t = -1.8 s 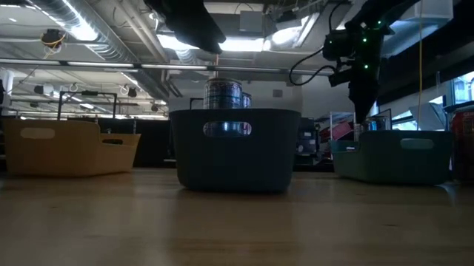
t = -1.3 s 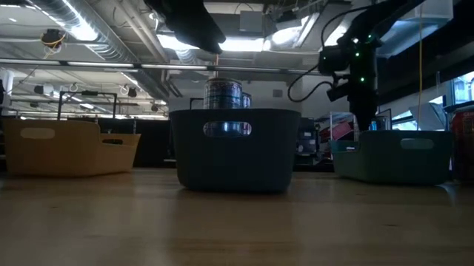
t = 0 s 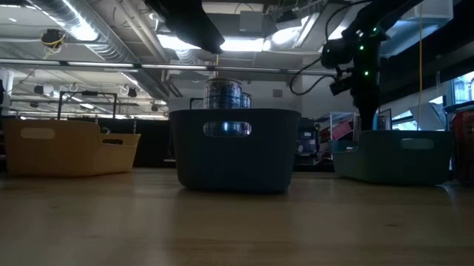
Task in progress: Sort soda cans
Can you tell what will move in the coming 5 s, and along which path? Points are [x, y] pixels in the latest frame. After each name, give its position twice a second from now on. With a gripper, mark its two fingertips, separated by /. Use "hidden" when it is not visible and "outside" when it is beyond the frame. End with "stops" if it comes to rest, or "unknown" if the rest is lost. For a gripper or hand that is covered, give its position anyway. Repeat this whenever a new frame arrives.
dark blue plastic bin: [235, 150] [235, 150] [235, 150] [235, 150] [235, 150] [235, 150] [235, 150] [237, 150] [256, 152] [268, 152] [268, 152]
blue and silver can: [224, 132] [224, 132] [224, 132] [224, 132] [224, 132] [224, 132] [224, 132] [225, 132] [235, 133] [242, 134] [242, 134]
blue and silver can: [370, 143] [340, 113] [301, 67] [280, 47] [281, 44] [283, 46] [276, 75] [267, 118] [262, 137] stops
robot's left gripper: [221, 51]/[222, 43] [228, 44]/[233, 37] [235, 53]/[242, 45] [250, 55]/[252, 52] [258, 65]/[259, 65] [248, 49]/[249, 48] [232, 51]/[232, 50] [230, 54]/[230, 54] stops
robot's right gripper: [363, 127]/[363, 121] [341, 101]/[341, 97] [308, 50]/[306, 57] [292, 32]/[289, 41] [280, 17]/[278, 29] [281, 12]/[276, 28] [270, 41]/[265, 56] [260, 98]/[258, 104] [251, 112]/[251, 111] [253, 115]/[254, 116] [258, 96]/[260, 100]

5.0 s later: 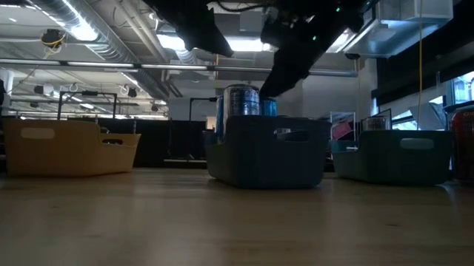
blue and silver can: hidden hidden hidden hidden hidden hidden hidden hidden [453, 95] [375, 72] [298, 45]
robot's left gripper: [230, 54]/[230, 54] [230, 54]/[230, 54] [230, 56]/[231, 56] [230, 63]/[230, 62] [229, 63]/[230, 63] [229, 63]/[230, 62] [229, 63]/[229, 63] [229, 63]/[230, 63] [229, 63]/[230, 63] [242, 46]/[242, 46] [250, 30]/[250, 30]
robot's right gripper: [258, 96]/[260, 100] [339, 56]/[335, 68] [409, 63]/[406, 74] outside/[455, 81] outside outside outside outside outside [385, 35]/[377, 55] [312, 20]/[307, 33]

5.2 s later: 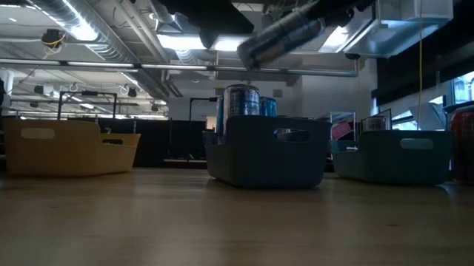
dark blue plastic bin: [268, 152] [268, 152] [268, 152] [268, 152] [268, 152] [268, 152] [268, 152] [268, 152] [268, 152] [268, 152] [250, 152]
blue and silver can: [242, 134] [242, 134] [242, 134] [242, 135] [241, 135] [241, 135] [241, 135] [241, 135] [241, 135] [241, 135] [232, 136]
blue and silver can: [281, 37] [281, 33] [285, 32] [290, 38] [298, 75] [291, 116] [283, 134] [277, 136] [277, 136] [277, 136] [267, 136]
robot's left gripper: [251, 31]/[251, 30] [251, 31]/[251, 31] [251, 44]/[251, 44] [257, 49]/[257, 49] [243, 39]/[243, 39] [241, 42]/[241, 42] [240, 43]/[240, 43] [236, 48]/[236, 48] [198, 84]/[198, 84] [197, 130]/[197, 130] [205, 134]/[205, 134]
robot's right gripper: [306, 15]/[303, 27] [304, 5]/[301, 18] outside/[300, 13] outside/[290, 12] [303, 23]/[299, 37] [284, 76]/[283, 83] [274, 95]/[275, 102] [284, 83]/[283, 89] [325, 86]/[319, 91] [303, 132]/[299, 129] [288, 155]/[287, 150]

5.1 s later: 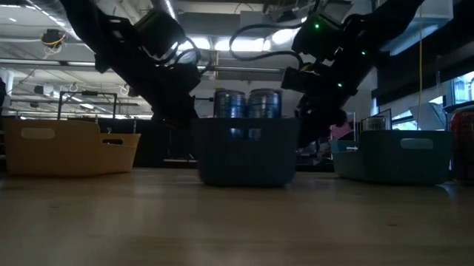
dark blue plastic bin: [246, 152] [223, 152] stops
blue and silver can: [230, 136] [218, 138] stops
blue and silver can: [264, 136] [249, 137] stops
red soda can: hidden [262, 145] [262, 145] [262, 145] [262, 145] [262, 145] [262, 145] [263, 145] [265, 145] [271, 122] [279, 95]
robot's left gripper: [205, 134]/[205, 134] [200, 137]/[200, 137] [197, 138]/[197, 138] stops
robot's right gripper: [283, 151]/[283, 147] [273, 143]/[279, 140] [264, 82]/[270, 82] [252, 83]/[255, 78] [250, 98]/[253, 94] [253, 111]/[256, 104] [255, 113]/[256, 110] [255, 131]/[256, 126] [260, 140]/[260, 135] [261, 134]/[261, 130] [279, 79]/[279, 78]

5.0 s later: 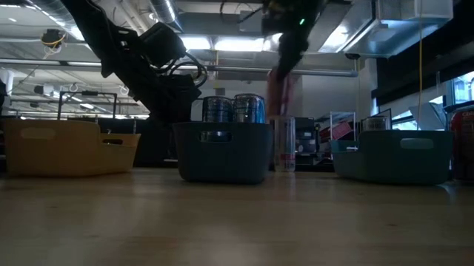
red soda can: [279, 95] [334, 64] [348, 115] [346, 145] stops
robot's right gripper: [279, 79]/[279, 78] [328, 48]/[331, 54] [341, 99]/[345, 99] [339, 131]/[344, 127] [343, 123]/[347, 119] [364, 104]/[365, 104] [362, 100]/[361, 106] [427, 89]/[417, 97] [444, 80]/[431, 91] [471, 100]/[448, 104] outside

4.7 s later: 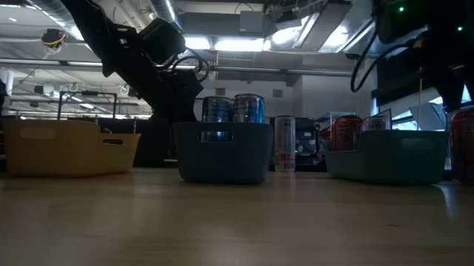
red soda can: [468, 145] [470, 146] [469, 146] [432, 121] [395, 97] [387, 124] [385, 142] [381, 146] stops
robot's left gripper: [201, 135]/[201, 135] [201, 135]/[201, 135] [201, 135]/[201, 135] [201, 135]/[201, 135] [201, 135]/[201, 135] [201, 135]/[201, 135] [201, 135]/[201, 135] [201, 135]/[201, 135] [202, 134]/[202, 134] [201, 134]/[202, 134] [217, 119]/[217, 119]
robot's right gripper: outside/[459, 112] outside outside/[469, 129] [463, 96]/[448, 99] [400, 67]/[395, 74] [393, 112]/[383, 112] [384, 131]/[376, 129] [392, 115]/[380, 115] [407, 61]/[397, 78] [377, 64]/[366, 75] [409, 38]/[380, 59]

